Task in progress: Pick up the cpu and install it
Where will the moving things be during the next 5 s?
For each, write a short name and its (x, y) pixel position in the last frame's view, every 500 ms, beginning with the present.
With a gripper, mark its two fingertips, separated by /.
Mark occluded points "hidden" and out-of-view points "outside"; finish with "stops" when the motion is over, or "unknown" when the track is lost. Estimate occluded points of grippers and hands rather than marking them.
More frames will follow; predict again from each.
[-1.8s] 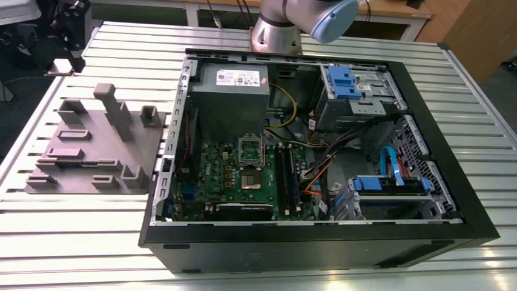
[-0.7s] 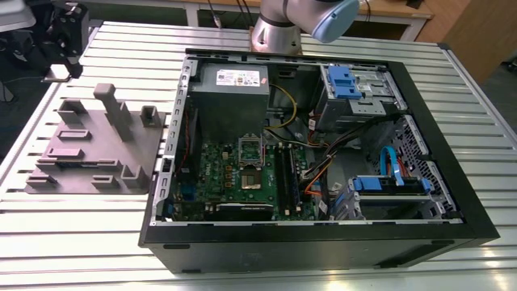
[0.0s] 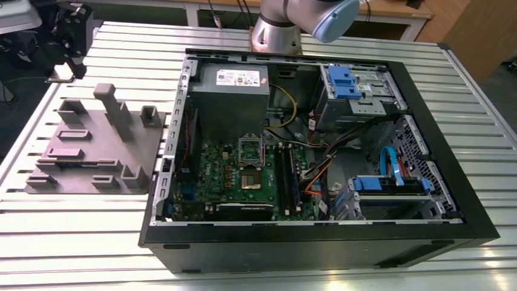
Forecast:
square silver CPU chip: (63, 74) (67, 74) (70, 74) (72, 74) (73, 74) (75, 74) (77, 74) (79, 74) (80, 74) stops
gripper: (80, 81)/(52, 80) (85, 81)/(57, 80) (87, 81)/(59, 80) (89, 81)/(61, 80) (90, 81)/(62, 80) (92, 81)/(64, 80) (94, 81)/(66, 80) (96, 81)/(68, 80) (98, 81)/(70, 80) stops

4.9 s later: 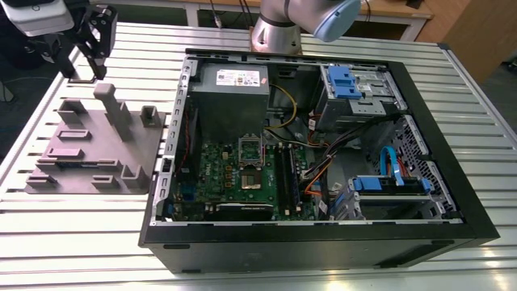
square silver CPU chip: (83, 74) (85, 74) (88, 74) (90, 74) (92, 74) (95, 75) (98, 75) (101, 75) (105, 75) (108, 75) (112, 75)
gripper: (100, 81)/(73, 80) (102, 81)/(74, 80) (104, 81)/(76, 80) (106, 81)/(78, 80) (109, 81)/(81, 80) (112, 81)/(84, 80) (115, 81)/(87, 80) (118, 81)/(91, 80) (122, 81)/(94, 80) (125, 81)/(97, 80) (128, 81)/(101, 80)

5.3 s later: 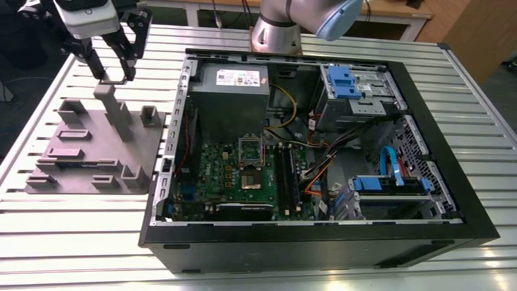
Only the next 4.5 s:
square silver CPU chip: (114, 75) (119, 75) (130, 76) (132, 76) (133, 76) (133, 76) (133, 76) (136, 76) stops
gripper: (130, 81)/(103, 80) (133, 81)/(106, 80) (147, 82)/(120, 81) (149, 82)/(122, 81) (149, 82)/(122, 81) (149, 82)/(122, 81) (149, 82)/(122, 81) (151, 82)/(124, 81) stops

